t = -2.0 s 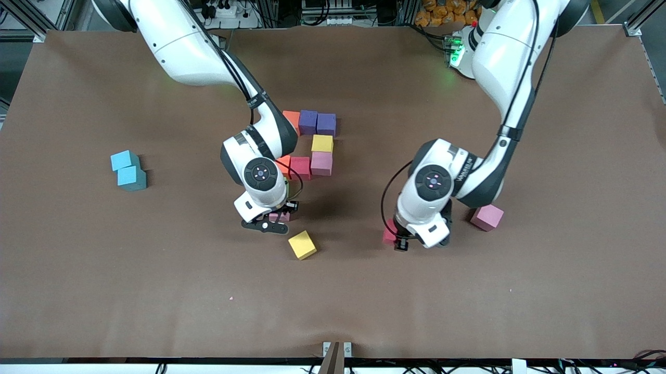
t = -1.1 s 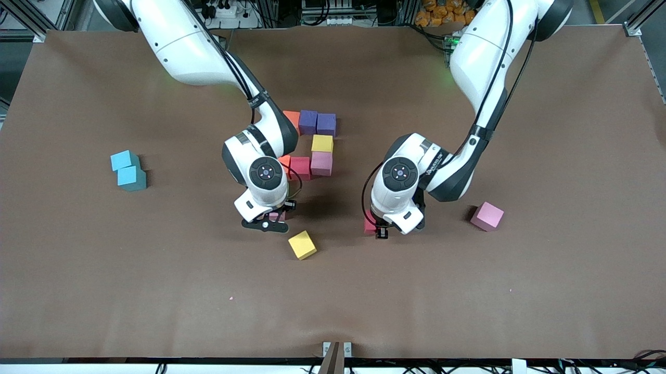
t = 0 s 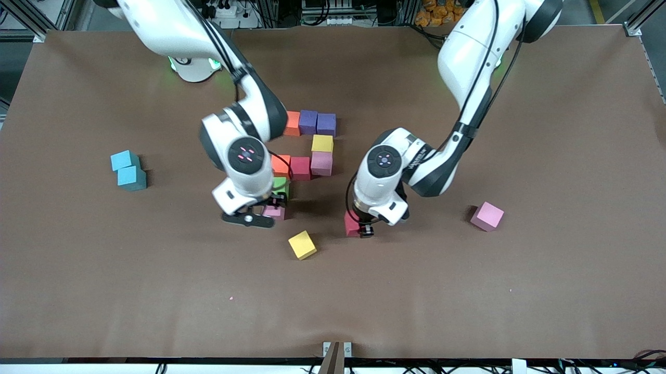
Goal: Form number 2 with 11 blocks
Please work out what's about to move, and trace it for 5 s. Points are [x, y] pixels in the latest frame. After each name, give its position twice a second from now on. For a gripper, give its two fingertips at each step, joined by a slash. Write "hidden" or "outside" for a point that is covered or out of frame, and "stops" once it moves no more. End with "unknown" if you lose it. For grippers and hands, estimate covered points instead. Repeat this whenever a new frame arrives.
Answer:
red block: [356, 224] [339, 219] [340, 221] [340, 223] [338, 222] [325, 210] [318, 207] [313, 211] [309, 213] [305, 210] [304, 208]
robot's left gripper: [361, 232]/[358, 214] [343, 226]/[340, 209] [341, 225]/[338, 209] [345, 231]/[341, 214] [344, 231]/[341, 214] [326, 217]/[327, 200] [318, 212]/[323, 197] [313, 219]/[317, 204] [311, 223]/[313, 206] [305, 216]/[308, 200] [304, 214]/[306, 198]
robot's right gripper: [244, 201]/[275, 206] [176, 202]/[211, 210] [101, 203]/[137, 211] [40, 175]/[80, 183] [40, 153]/[80, 160] [63, 151]/[104, 155] [55, 139]/[96, 144] [43, 138]/[84, 144] [47, 141]/[88, 147] stops

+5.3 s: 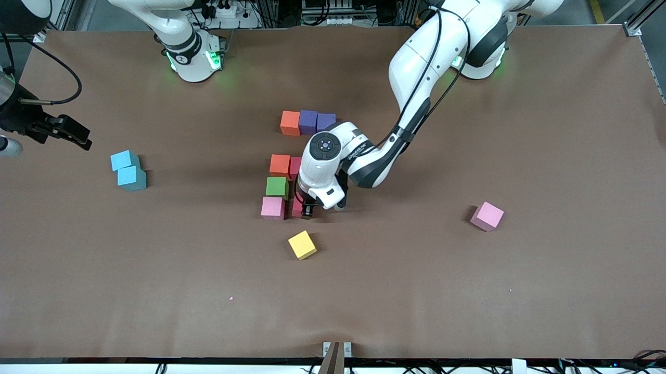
robot's left gripper: [304, 214]/[306, 198] [300, 214]/[301, 198] [299, 215]/[301, 199] [300, 217]/[302, 201] [300, 220]/[301, 201] [299, 223]/[302, 199] [295, 220]/[298, 195] [309, 216]/[313, 189] [375, 240]/[378, 211] [442, 232]/[448, 204] [480, 217]/[491, 191]
robot's right gripper: [48, 140]/[88, 146] [47, 144]/[88, 150] [66, 153]/[107, 156] [69, 158]/[110, 161] [74, 170]/[114, 172] [98, 186]/[137, 187] [121, 195]/[160, 193] [149, 218]/[187, 213] [185, 238]/[221, 229] [248, 260]/[279, 245] [283, 261]/[310, 245]

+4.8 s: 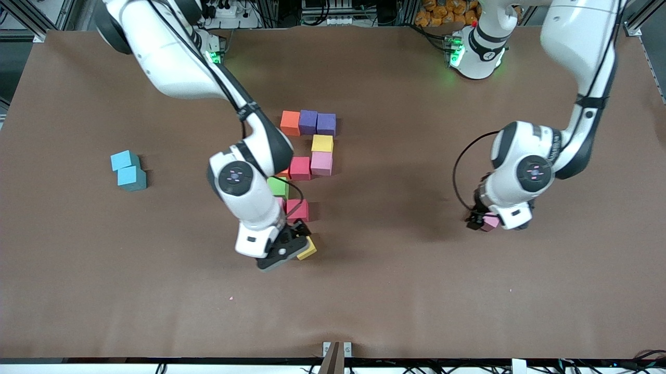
yellow block: [302, 245] [302, 245] [302, 245] [302, 245] [302, 245] [304, 251] [329, 236] [331, 223] [327, 218] [327, 214] [325, 213]
robot's left gripper: [468, 221]/[476, 194] [484, 220]/[495, 195] [486, 226]/[496, 201] [490, 229]/[500, 204] [491, 231]/[501, 206] [492, 231]/[501, 206] [492, 232]/[501, 206] [492, 232]/[500, 206] [489, 230]/[496, 204] stops
robot's right gripper: [274, 261]/[302, 244] [283, 260]/[310, 245] [290, 254]/[316, 240] [286, 253]/[311, 239] [292, 249]/[315, 236] [295, 253]/[309, 243] [320, 242]/[330, 229] [329, 230]/[333, 215] [318, 228]/[319, 212] [323, 220]/[322, 205] [324, 222]/[323, 207]

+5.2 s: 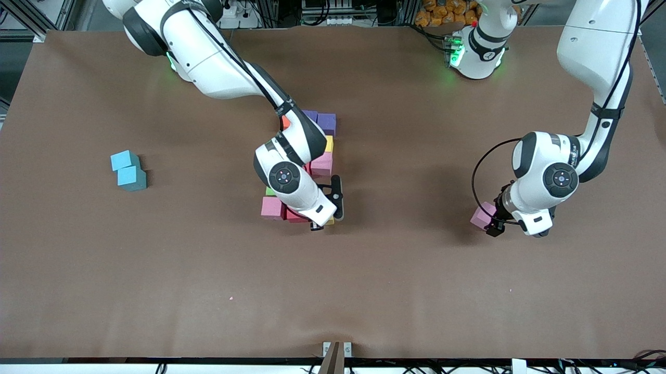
robot's left gripper: [488, 228]/[496, 203] [488, 228]/[496, 203] [488, 229]/[496, 203] [489, 230]/[497, 204] [489, 230]/[497, 205] [494, 234]/[502, 208] [512, 219]/[524, 191] [492, 186]/[516, 163] [497, 168]/[531, 154] [548, 147]/[590, 138] [540, 138]/[583, 133]
robot's right gripper: [322, 221]/[321, 206] [314, 221]/[313, 206] [310, 221]/[310, 206] [309, 223]/[308, 200] [309, 222]/[308, 194] [277, 221]/[284, 190] [189, 225]/[214, 196] [106, 198]/[143, 183] [34, 152]/[79, 149] [29, 139]/[72, 138] [46, 139]/[88, 137]

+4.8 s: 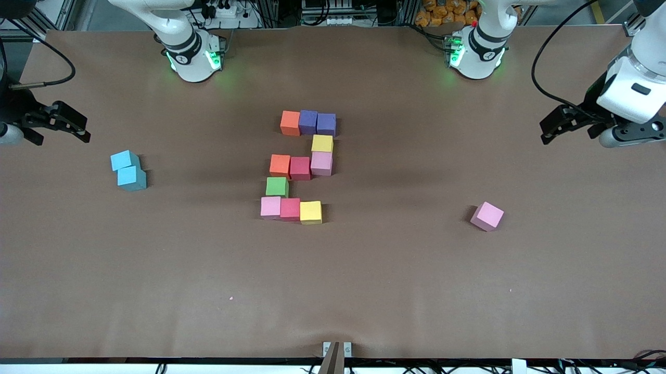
robot's left gripper: [545, 142]/[588, 136] [533, 137]/[576, 134] [532, 138]/[574, 136] [532, 138]/[574, 136] [533, 138]/[575, 136] [533, 139]/[575, 136] [533, 139]/[575, 136] [536, 142]/[578, 139] [536, 148]/[578, 145] [546, 152]/[587, 148] [551, 149]/[593, 144]
robot's right gripper: [45, 142]/[88, 139] [48, 137]/[91, 134] [49, 136]/[92, 134] [49, 137]/[91, 134] [47, 134]/[90, 131] [50, 131]/[93, 130] [52, 131]/[94, 130] [49, 131]/[92, 130] [55, 135]/[97, 133] stops

